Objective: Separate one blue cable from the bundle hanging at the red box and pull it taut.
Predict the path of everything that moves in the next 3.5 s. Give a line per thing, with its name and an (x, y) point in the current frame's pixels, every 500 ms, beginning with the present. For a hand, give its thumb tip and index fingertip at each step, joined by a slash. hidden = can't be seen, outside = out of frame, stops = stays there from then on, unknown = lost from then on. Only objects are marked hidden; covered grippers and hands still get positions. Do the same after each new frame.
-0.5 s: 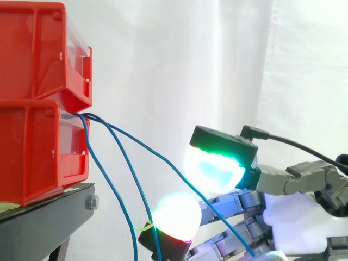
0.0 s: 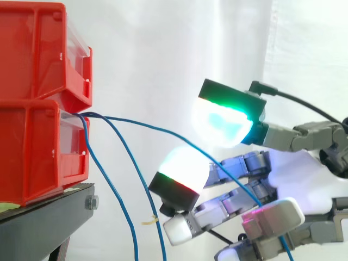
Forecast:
five-fingered robot hand: (208, 128)/(189, 160) (207, 134)/(190, 160) (206, 140)/(191, 160) (206, 144)/(191, 160) stops

